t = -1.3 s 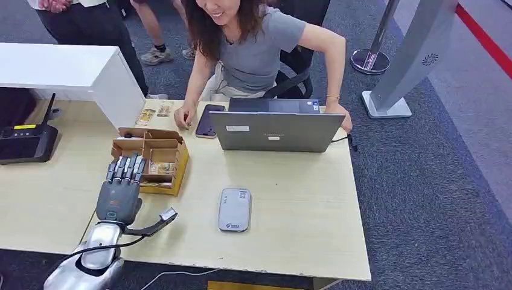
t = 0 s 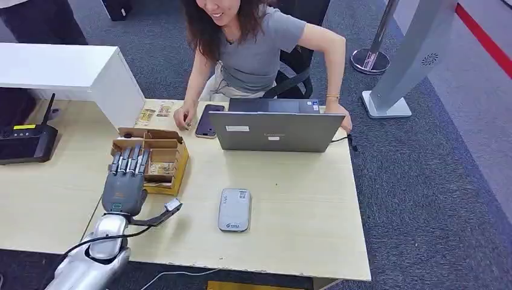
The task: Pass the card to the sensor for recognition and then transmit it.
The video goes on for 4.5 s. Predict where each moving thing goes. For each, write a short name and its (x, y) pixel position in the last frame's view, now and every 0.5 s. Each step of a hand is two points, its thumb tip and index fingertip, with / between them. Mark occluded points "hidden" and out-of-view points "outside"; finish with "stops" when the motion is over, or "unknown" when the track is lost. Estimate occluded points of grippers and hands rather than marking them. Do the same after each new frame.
small yellow card packet: hidden hidden hidden hidden hidden (159, 122) (132, 109) (119, 102) (167, 115) (173, 119)
robot hand: (143, 183)/(147, 149) (146, 182)/(150, 160) (146, 180)/(149, 172) (147, 173)/(150, 167) (148, 144)/(151, 137) (149, 115)/(153, 107) (118, 99)/(122, 89) (105, 96)/(106, 86) (107, 118)/(105, 70) (115, 126)/(109, 79)
human hand on the left: (189, 123)/(186, 128) (189, 123)/(185, 128) (188, 124)/(184, 129) (183, 124)/(179, 129) (173, 120)/(167, 121) (162, 116)/(156, 112) (135, 107)/(130, 100) (123, 101)/(117, 95) (170, 123)/(173, 126) (176, 117)/(167, 119)

